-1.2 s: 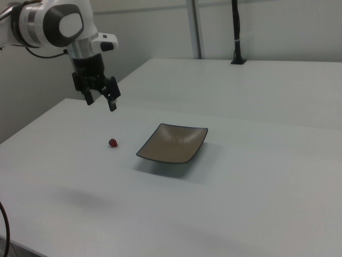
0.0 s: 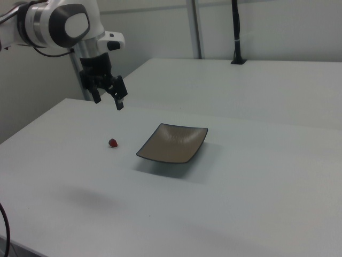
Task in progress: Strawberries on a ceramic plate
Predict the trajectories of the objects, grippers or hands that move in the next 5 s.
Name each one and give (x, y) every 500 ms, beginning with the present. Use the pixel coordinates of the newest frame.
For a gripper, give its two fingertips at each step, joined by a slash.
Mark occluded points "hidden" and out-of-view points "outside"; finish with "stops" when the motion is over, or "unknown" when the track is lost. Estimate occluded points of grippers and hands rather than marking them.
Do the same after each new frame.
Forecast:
red strawberry: (113, 143) (113, 143) (113, 143) (113, 143) (113, 143) (113, 143) (113, 143) (113, 143) (113, 143) (114, 143) (114, 133)
gripper: (120, 109)/(100, 103) (121, 108)/(100, 102) (123, 108)/(102, 102) (117, 110)/(96, 105) (115, 113)/(95, 109) (115, 119)/(97, 114) (116, 132)/(99, 127) (122, 136)/(105, 131) (122, 141)/(105, 138) (121, 145)/(109, 142) (119, 143)/(112, 142)

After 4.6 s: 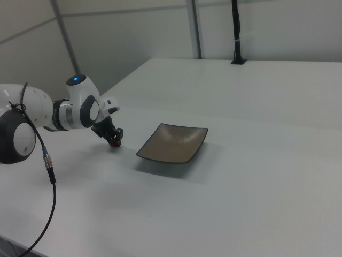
red strawberry: (114, 143) (113, 129) (113, 115) (119, 107) (135, 111) (152, 115) (162, 124) (169, 135) (174, 146) (175, 152) (174, 149)
gripper: (120, 145)/(111, 143) (119, 139)/(112, 138) (116, 122)/(109, 120) (121, 104)/(114, 102) (137, 101)/(128, 100) (157, 114)/(148, 113) (173, 130)/(164, 129) (178, 143)/(170, 142) (180, 143)/(168, 142) (178, 130)/(156, 128) (148, 113)/(123, 110)

